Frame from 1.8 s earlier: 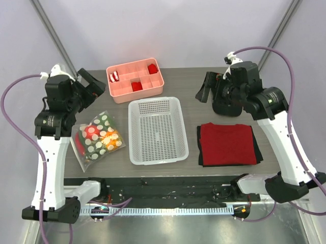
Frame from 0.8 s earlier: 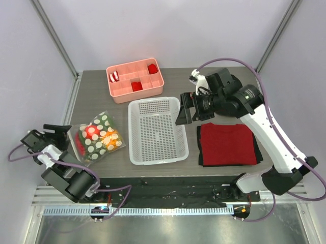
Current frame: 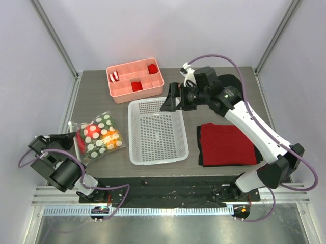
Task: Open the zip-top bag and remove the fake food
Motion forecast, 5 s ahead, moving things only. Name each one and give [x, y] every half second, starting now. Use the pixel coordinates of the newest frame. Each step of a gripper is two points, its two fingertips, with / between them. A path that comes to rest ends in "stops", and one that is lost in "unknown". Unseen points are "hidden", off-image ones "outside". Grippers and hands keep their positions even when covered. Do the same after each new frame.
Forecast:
polka-dot zip-top bag: [97, 138] [90, 125] [98, 127] [103, 129] [104, 130] [106, 130] [106, 131] [106, 137] [107, 141] stops
red chili pepper: [80, 141] [84, 122] [94, 122] [100, 123] [102, 125] [104, 125] [101, 127] [98, 132] [98, 136] stops
long green pepper: [92, 147] [85, 133] [92, 134] [101, 139] [102, 140] [103, 141] [103, 141] [102, 144] [103, 148] stops
toy pineapple: [109, 139] [101, 136] [106, 142] [109, 145] [111, 144] [113, 143] [114, 142] [116, 148] [118, 154] stops
red-orange round fruit: [93, 131] [91, 119] [101, 121] [109, 126] [112, 127] [114, 127] [114, 127] [113, 131] [114, 135] stops
green round fruit: [105, 121] hidden hidden hidden hidden hidden [121, 123] [122, 128] [123, 134] stops
robot's left gripper: [75, 133]/[75, 132] [73, 110]/[73, 110] [87, 110]/[87, 110] [98, 108]/[98, 108] [103, 109]/[103, 109] [103, 110]/[103, 110] [104, 110]/[104, 110] [91, 105]/[98, 101] [95, 102]/[101, 98] [101, 102]/[103, 100] [101, 106]/[104, 103]
robot's right gripper: [161, 109]/[176, 108] [129, 112]/[143, 108] [115, 116]/[128, 109] [112, 124]/[121, 112] [119, 109]/[124, 96] [108, 108]/[108, 98] [104, 104]/[104, 104] [99, 113]/[99, 113] [105, 117]/[105, 117] stops

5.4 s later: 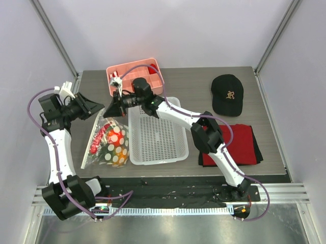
polka-dot zip-top bag: [107, 141] [107, 140] [107, 138] [108, 135] [109, 125] [109, 114] [108, 117] [107, 119] [107, 120] [106, 121] [106, 124]
red chili pepper: [98, 139] [99, 138] [99, 136] [100, 132] [102, 121] [104, 111] [104, 113] [103, 117] [103, 118] [102, 119] [106, 119]
long green pepper: [104, 149] [105, 148] [106, 146] [105, 143] [106, 133] [107, 124] [106, 125] [105, 128] [105, 130] [105, 130] [104, 126]
toy pineapple: [118, 154] [119, 152] [119, 149] [119, 146] [117, 139] [115, 130] [115, 132] [115, 133] [116, 134] [115, 134] [112, 140]
red-orange round fruit: [115, 137] [115, 136] [114, 133] [115, 129] [116, 120] [116, 111] [116, 115] [117, 118] stops
green round fruit: [123, 135] [123, 133] [122, 130] [122, 126] [122, 125] hidden hidden hidden hidden hidden hidden
robot's left gripper: [102, 107]/[104, 105] [103, 108]/[103, 108] [101, 108]/[102, 108] [102, 109]/[102, 109] [100, 117]/[101, 117] [92, 135]/[93, 134] [79, 120]/[89, 110] [84, 104]/[90, 100] [88, 106]/[94, 102] [96, 111]/[100, 108] [94, 111]/[94, 111]
robot's right gripper: [104, 116]/[104, 116] [103, 114]/[103, 114] [104, 112]/[104, 112] [103, 109]/[103, 109] [108, 98]/[108, 98] [106, 93]/[106, 93] [112, 92]/[112, 92] [110, 96]/[110, 96] [110, 97]/[110, 97] [109, 97]/[109, 97] [106, 101]/[109, 101]

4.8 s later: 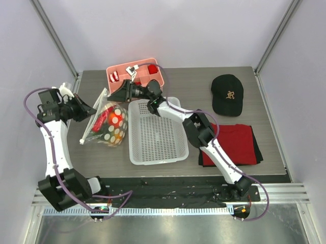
polka-dot zip-top bag: [106, 121] [106, 128] [107, 133] [108, 136] [109, 138] [108, 137] [110, 136] stops
red chili pepper: [101, 120] [112, 119] [115, 123] [119, 124] [119, 126] [117, 114] [146, 118] [162, 125] [169, 129] [167, 130] [167, 130]
long green pepper: [105, 131] [104, 122] [108, 124] [112, 126] hidden hidden hidden hidden hidden hidden hidden
white radish with green leaves: hidden [100, 130] [102, 132] [105, 134] [104, 137] stops
toy pineapple: [115, 135] [108, 147] [108, 150] [108, 151] [107, 154] stops
robot's left gripper: [97, 110]/[97, 110] [97, 113]/[97, 113] [101, 115]/[101, 115] [103, 115]/[103, 115] [104, 116]/[104, 116] [106, 118]/[106, 118] stops
robot's right gripper: [107, 100]/[106, 99] [114, 95]/[126, 95] [119, 117]/[124, 115] [119, 126]/[129, 121] [122, 129]/[126, 126] [119, 117]/[124, 114] [154, 120]/[159, 117] [161, 129]/[170, 124] [140, 116]/[153, 109] [113, 126]/[124, 122] [105, 133]/[116, 132]

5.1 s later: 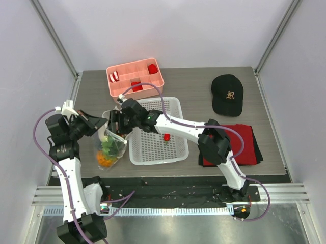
long green pepper: hidden hidden [125, 121] [151, 114] [162, 121] [172, 128] stops
white radish with green leaves: [105, 138] [105, 138] [105, 139] [105, 139] [105, 139] [105, 139] [105, 139] [106, 140] [106, 139] [107, 136] [109, 132]
red-orange round fruit: hidden hidden [116, 133] [116, 134] [116, 134] [116, 134] [117, 135] [121, 138] [122, 138] hidden hidden
robot's right gripper: [105, 135]/[116, 134] [111, 133]/[116, 133] [117, 126]/[122, 126] [150, 116]/[155, 114] [160, 129]/[168, 127] [149, 123]/[163, 117] [117, 124]/[125, 120] [105, 140]/[113, 135] [103, 137]/[115, 134] [101, 133]/[115, 133] [107, 132]/[116, 132]

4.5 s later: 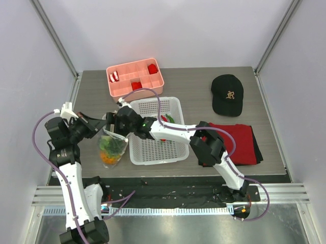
white radish with green leaves: [107, 136] [109, 132] [116, 128] [138, 125] [158, 128] [159, 131] stops
toy pineapple: [110, 154] [113, 154] [115, 154] [117, 156] [117, 156] [117, 156] [117, 156] [116, 155] [114, 155] [112, 154] [107, 150]
robot's right gripper: [101, 133]/[115, 133] [107, 132]/[116, 132] [109, 135]/[118, 131] [139, 123]/[147, 118] [152, 128]/[161, 125] [152, 132]/[164, 128] [141, 121]/[155, 114] [114, 123]/[122, 115] [113, 146]/[123, 135] [113, 147]/[120, 139] [114, 141]/[114, 141]

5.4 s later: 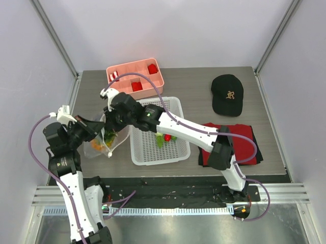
polka-dot zip-top bag: [105, 136] [112, 136] [114, 141] [113, 140] [114, 139] [114, 138] [113, 137] [111, 137] [112, 138] [113, 141] [113, 142]
toy pineapple: [102, 141] [112, 138] [114, 132] [132, 114] [149, 121] [151, 139] stops
red-orange round fruit: hidden [106, 146] [117, 148] [116, 146] [117, 144] [117, 142] [117, 141] [115, 141] [117, 141] [120, 143] [122, 143]
dark grape bunch: hidden [108, 124] [109, 145] [107, 150] [107, 150] [107, 146] [107, 145] [105, 144] [107, 145] [107, 149] [109, 149]
robot's left gripper: [104, 122]/[104, 122] [103, 124]/[103, 124] [103, 125]/[103, 125] [103, 124]/[103, 124] [102, 125]/[102, 125] [102, 121]/[102, 121] [99, 118]/[99, 118] [100, 119]/[100, 119] [100, 120]/[100, 120] [98, 122]/[98, 122] [98, 124]/[98, 124]
robot's right gripper: [107, 127]/[107, 127] [115, 128]/[115, 127] [112, 120]/[112, 120] [131, 103]/[131, 103] [161, 99]/[161, 98] [149, 125]/[155, 124] [147, 111]/[161, 106] [117, 113]/[123, 109] [109, 130]/[114, 127] [108, 139]/[118, 131] [109, 143]/[121, 131]

